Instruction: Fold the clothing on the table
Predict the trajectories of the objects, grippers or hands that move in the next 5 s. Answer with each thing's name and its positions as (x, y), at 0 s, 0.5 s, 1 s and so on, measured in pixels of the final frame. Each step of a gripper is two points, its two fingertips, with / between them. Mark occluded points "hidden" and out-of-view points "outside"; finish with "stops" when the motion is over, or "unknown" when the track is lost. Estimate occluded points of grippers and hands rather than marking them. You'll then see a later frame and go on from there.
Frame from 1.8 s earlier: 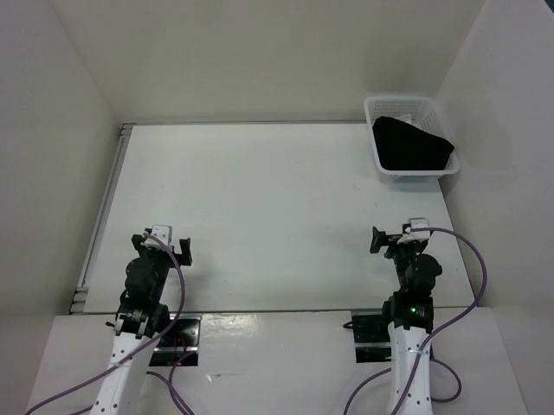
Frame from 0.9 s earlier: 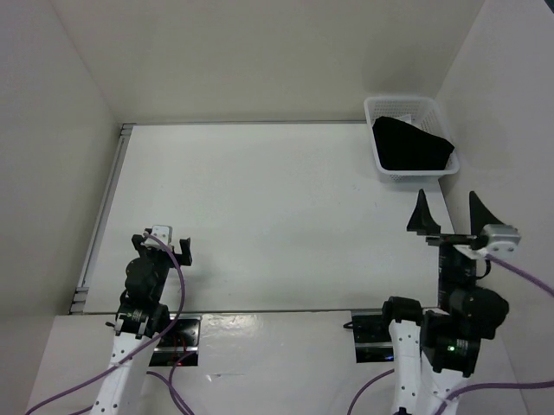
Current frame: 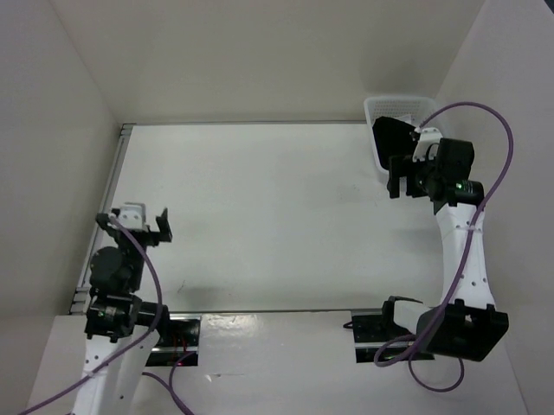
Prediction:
black skirt: (409, 147) (409, 147) (409, 147) (409, 147) (409, 147) (407, 146) (404, 145) (364, 116) (295, 184) (278, 204) (277, 204)
robot's left gripper: (129, 204)/(165, 207) (129, 166)/(164, 168) (154, 199)/(184, 200) (153, 193)/(183, 194) (153, 193)/(183, 194) (153, 193)/(183, 194) (153, 193)/(183, 194) (152, 193)/(183, 195) (152, 194)/(182, 195) (173, 193)/(201, 199) (221, 191)/(231, 196)
robot's right gripper: (389, 186)/(420, 181) (391, 164)/(420, 163) (398, 153)/(425, 153) (396, 165)/(418, 165) (403, 174)/(403, 174) (405, 157)/(405, 157) (406, 144)/(406, 144) (374, 75)/(374, 75) (310, 173)/(330, 157) (306, 215)/(323, 196) (337, 202)/(361, 188)

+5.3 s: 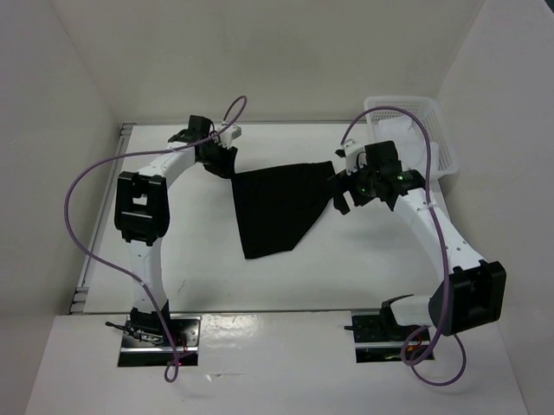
black skirt: (277, 204) (277, 204) (277, 203) (272, 200) (267, 198) (268, 199) (268, 199) (267, 199) (262, 159) (259, 142) (256, 186)
robot's left gripper: (226, 172)/(234, 177) (226, 173)/(235, 178) (234, 178)/(240, 182) (232, 175)/(232, 175) (230, 175)/(230, 175) (232, 177)/(232, 177) (235, 181)/(235, 181) (235, 180)/(235, 180) (222, 139)/(222, 139) (204, 119)/(204, 119) (192, 154)/(192, 154)
robot's right gripper: (335, 205)/(358, 191) (335, 206)/(358, 191) (335, 206)/(358, 191) (335, 204)/(359, 191) (334, 167)/(352, 159) (316, 173)/(328, 166) (310, 165)/(319, 161) (310, 163)/(310, 163) (304, 123)/(304, 123) (321, 111)/(321, 111) (338, 157)/(338, 157)

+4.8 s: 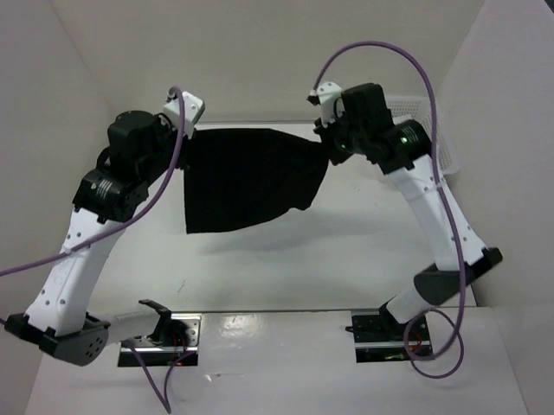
black skirt: (250, 176) (265, 204) (270, 205) (260, 193) (264, 211) (258, 242) (265, 247) (268, 233) (269, 221) (269, 214) (268, 210)
robot's left gripper: (192, 138)/(192, 138) (198, 185)/(198, 185) (205, 180)/(205, 180) (196, 171)/(196, 171) (198, 199)/(198, 199) (195, 213)/(195, 213) (210, 204)/(210, 204) (209, 196)/(209, 196) (213, 183)/(213, 183) (214, 169)/(216, 171) (183, 157)/(208, 167)
robot's right gripper: (324, 149)/(324, 149) (337, 178)/(337, 178) (336, 167)/(336, 167) (334, 170)/(334, 170) (333, 194)/(333, 194) (330, 223)/(330, 223) (318, 212)/(318, 212) (322, 194)/(322, 194) (318, 178)/(318, 178) (315, 171)/(320, 167) (313, 159)/(334, 146)

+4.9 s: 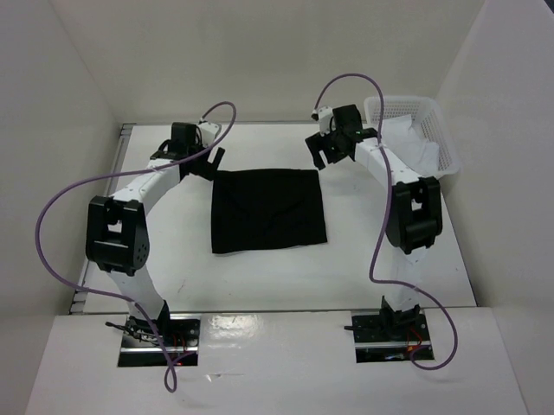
robot's left gripper: (189, 159)/(212, 170) (212, 180)/(233, 196) (220, 187)/(239, 202) (222, 185)/(242, 197) (220, 183)/(242, 192) (212, 180)/(235, 188) (202, 180)/(225, 186) (197, 207)/(219, 219) (204, 225)/(221, 243) (218, 215)/(235, 236) (208, 169)/(229, 180)
robot's right gripper: (315, 164)/(334, 153) (290, 213)/(307, 195) (299, 227)/(315, 209) (301, 230)/(318, 212) (301, 237)/(317, 219) (303, 242)/(319, 223) (307, 240)/(324, 220) (320, 205)/(339, 189) (308, 177)/(327, 161) (302, 180)/(321, 164) (307, 168)/(329, 155)

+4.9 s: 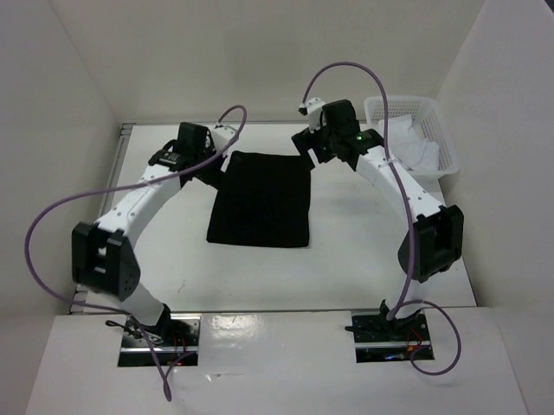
black skirt: (263, 201) (263, 201) (263, 201) (263, 201) (263, 202) (264, 203) (264, 203) (263, 204) (262, 206) (272, 186) (267, 173)
robot's left gripper: (207, 169)/(230, 183) (218, 145)/(234, 152) (222, 160)/(231, 164) (227, 153)/(235, 156) (233, 160)/(239, 162) (236, 163)/(236, 163) (236, 164)/(236, 164) (236, 164)/(236, 164) (236, 165)/(236, 165) (232, 150)/(232, 150) (225, 138)/(225, 138)
robot's right gripper: (304, 161)/(326, 146) (304, 181)/(323, 171) (299, 183)/(316, 176) (298, 182)/(315, 174) (298, 181)/(315, 174) (304, 174)/(319, 168) (299, 167)/(311, 163) (299, 163)/(306, 161) (302, 162)/(302, 162) (304, 132)/(304, 132) (294, 131)/(294, 131)

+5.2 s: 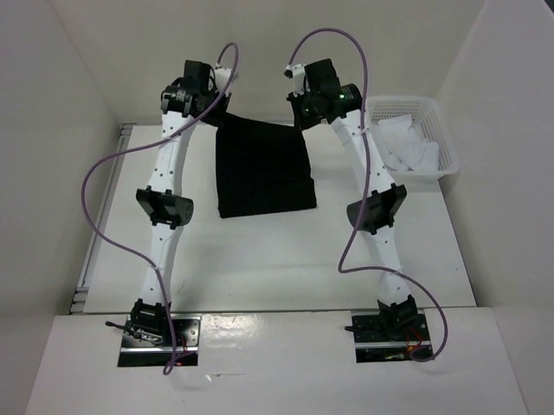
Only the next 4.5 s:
black skirt: (263, 169) (252, 164) (241, 159) (247, 178) (262, 207) (269, 221) (276, 235) (275, 231) (273, 218) (268, 214)
robot's left gripper: (225, 122)/(225, 122) (221, 85)/(221, 85) (207, 92)/(207, 92) (183, 143)/(183, 143) (208, 166)/(208, 166) (198, 190)/(198, 190) (210, 205)/(210, 205) (224, 189)/(224, 189) (226, 172)/(226, 172) (223, 171)/(223, 171)
robot's right gripper: (295, 126)/(295, 126) (309, 130)/(309, 130) (318, 145)/(318, 145) (313, 149)/(313, 149) (324, 147)/(324, 147) (336, 161)/(336, 161) (332, 177)/(332, 177) (320, 172)/(320, 172) (316, 157)/(316, 157) (309, 159)/(309, 159)

